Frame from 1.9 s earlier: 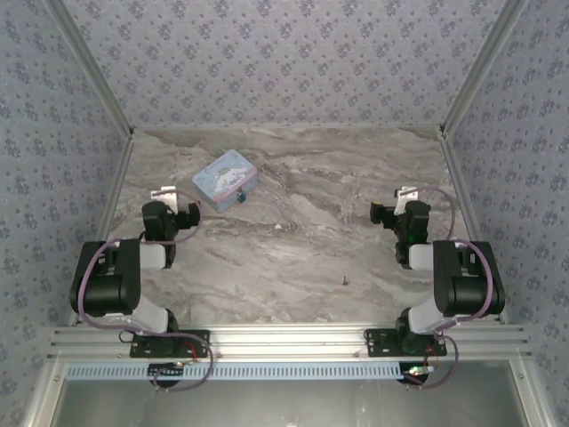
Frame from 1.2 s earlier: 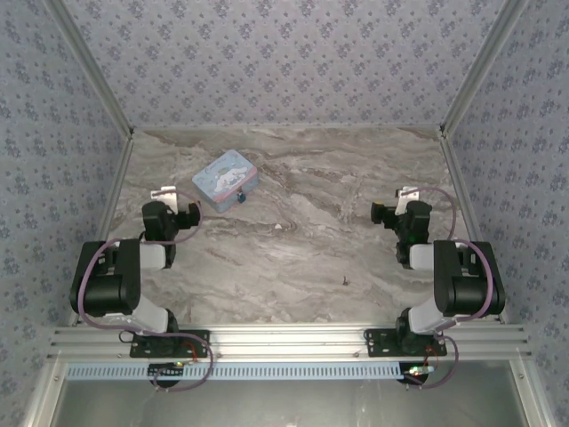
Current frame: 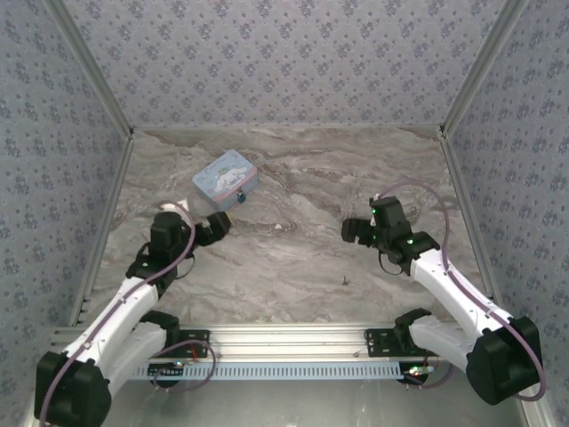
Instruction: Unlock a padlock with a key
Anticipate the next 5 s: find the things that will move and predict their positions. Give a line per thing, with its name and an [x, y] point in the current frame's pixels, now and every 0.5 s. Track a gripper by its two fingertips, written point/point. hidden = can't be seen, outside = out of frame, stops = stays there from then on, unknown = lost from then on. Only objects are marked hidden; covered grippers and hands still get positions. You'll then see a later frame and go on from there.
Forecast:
robot's left gripper: [200, 221]/[224, 212] [242, 234]/[266, 230] [246, 235]/[271, 231] [243, 234]/[268, 230] [241, 234]/[266, 230] [240, 234]/[266, 230] [239, 233]/[265, 230] [237, 234]/[263, 230] [234, 233]/[259, 228] [252, 227]/[270, 224] [289, 218]/[299, 219]
robot's right gripper: [349, 225]/[378, 229] [349, 255]/[377, 266] [350, 270]/[370, 288] [350, 277]/[362, 290] [346, 273]/[354, 282] [344, 276]/[350, 284] [345, 280]/[349, 285] [347, 283]/[347, 284] [342, 267]/[342, 267] [328, 235]/[328, 236] [310, 226]/[310, 227]

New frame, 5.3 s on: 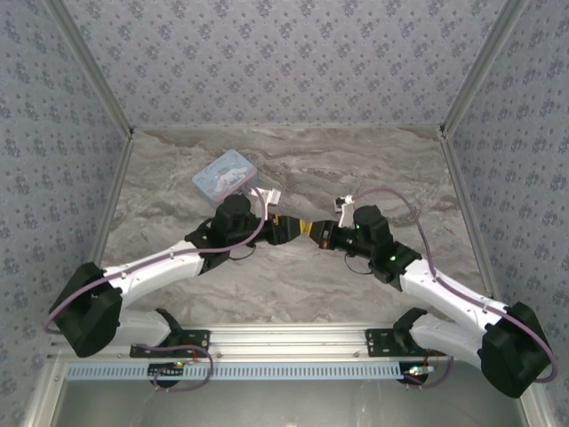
small metal key: [305, 227] [304, 227] [300, 227] [300, 227] [300, 229] [300, 231] [300, 231] [302, 230] [307, 228] [312, 228] [317, 229]
robot's left gripper: [294, 218]/[304, 220] [301, 220]/[304, 220] [298, 220]/[298, 220] [296, 215]/[296, 215] [297, 220]/[297, 220] [299, 223]/[299, 223] [300, 223]/[300, 223] [298, 219]/[301, 225] [262, 192]/[284, 205] [227, 172]/[259, 175] [233, 164]/[263, 168]
robot's right gripper: [307, 225]/[307, 225] [305, 225]/[306, 225] [307, 223]/[312, 224] [311, 229]/[319, 217] [301, 241]/[303, 227] [298, 238]/[300, 229] [298, 232]/[299, 230] [299, 231]/[299, 230] [306, 230]/[307, 230] [319, 233]/[320, 232] [324, 233]/[325, 233]

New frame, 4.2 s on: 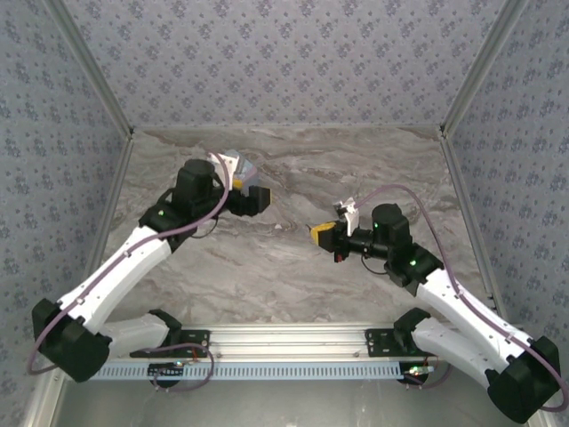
small metal key: [309, 227] [314, 228] [319, 229] [323, 230] [323, 230] [335, 231] [357, 230] [363, 227] [362, 229] [362, 229] [356, 228]
light blue tin box: [226, 181] [226, 181] [226, 181] [226, 181] [227, 181] [241, 189] [261, 203] [281, 219] [294, 227] [300, 225] [298, 223]
small blue padlock: hidden hidden hidden [241, 197] [241, 198] [245, 210] [257, 226] hidden hidden [286, 247] [286, 245]
robot's left gripper: [240, 181]/[268, 187] [228, 169]/[259, 171] [236, 165]/[265, 169] [244, 165]/[271, 171] [244, 169]/[271, 175] [253, 183]/[281, 190] [275, 203]/[302, 213] [287, 226]/[315, 238] [302, 235]/[329, 246] [309, 229]/[336, 240] [302, 221]/[328, 232]
robot's right gripper: [312, 230]/[313, 230] [322, 233]/[322, 233] [325, 234]/[326, 234] [326, 234]/[326, 234] [326, 234]/[326, 234] [332, 234]/[332, 234] [358, 232]/[358, 232] stops

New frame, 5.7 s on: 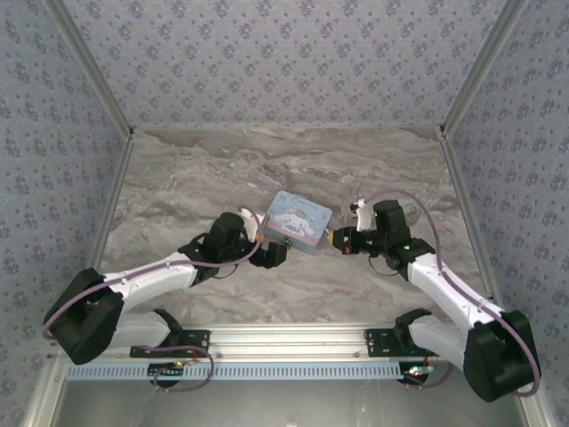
small metal key: [328, 231] [323, 229] [319, 227] [314, 224] [314, 224] [314, 224] [314, 224] [314, 224] [315, 223] [321, 220] [324, 249]
robot's left gripper: [264, 235]/[287, 245] [268, 241]/[290, 248] [274, 243]/[294, 248] [280, 240]/[297, 244] [288, 239]/[302, 242] [291, 241]/[302, 242] [291, 240]/[299, 241] [291, 240]/[297, 240] [291, 239]/[297, 240] [290, 239]/[296, 239] [294, 236]/[298, 235]
robot's right gripper: [330, 235]/[330, 235] [318, 227]/[319, 227] [314, 226]/[314, 226] [314, 227]/[315, 227] [315, 226]/[315, 226] [315, 226]/[315, 226] [315, 226]/[315, 226] [315, 226]/[315, 226] [315, 226]/[315, 226] [322, 222]/[323, 222] [324, 254]/[325, 253]

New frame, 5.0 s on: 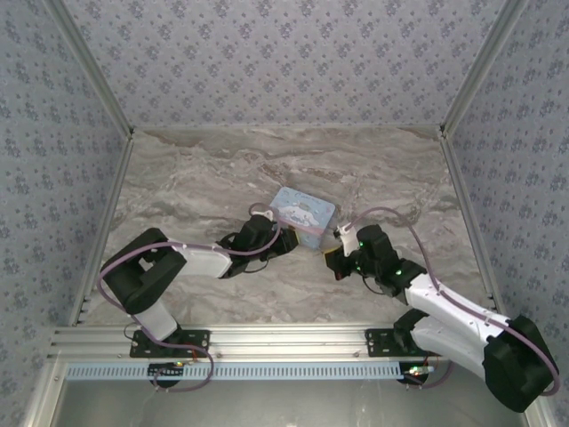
small metal key: [324, 249] [322, 252] [318, 248] [315, 245] [314, 242] [314, 241] [314, 238] [312, 236] stops
robot's left gripper: [293, 236]/[298, 235] [298, 233]/[302, 231] [303, 234]/[306, 232] [303, 235]/[306, 232] [304, 235]/[307, 233] [304, 235]/[307, 232] [304, 234]/[307, 232] [302, 233]/[305, 230] stops
robot's right gripper: [324, 253]/[325, 253] [323, 258]/[323, 258] [319, 254]/[319, 254] [316, 248]/[317, 248] [314, 246]/[314, 245] [313, 245]/[314, 245] [313, 243]/[314, 242] [311, 241]/[311, 240] stops

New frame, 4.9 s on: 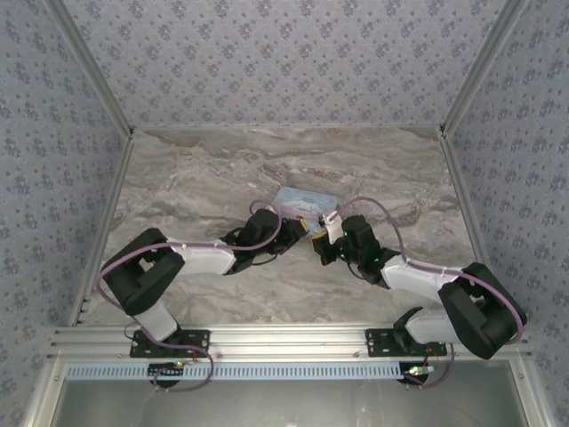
small metal key: [313, 233] [313, 233] [311, 231] [309, 230] [307, 234] [306, 237] [304, 239] stops
small blue padlock: [308, 230] [308, 230] [306, 228] [305, 227] [303, 232] [302, 236] stops
robot's left gripper: [304, 229]/[307, 227] [304, 229]/[307, 226] [303, 230]/[306, 227] [302, 229]/[305, 226] [300, 232]/[304, 228] [299, 240]/[306, 232] [278, 233]/[289, 221] [282, 237]/[288, 228] [291, 241]/[295, 233] [296, 240]/[299, 234] [298, 237]/[300, 233]
robot's right gripper: [311, 237]/[312, 236] [312, 237]/[312, 236] [309, 234]/[310, 234] [308, 233]/[308, 233] [306, 236]/[307, 236] [305, 241]/[305, 241] [304, 243]/[305, 243] [301, 243]/[301, 243] stops

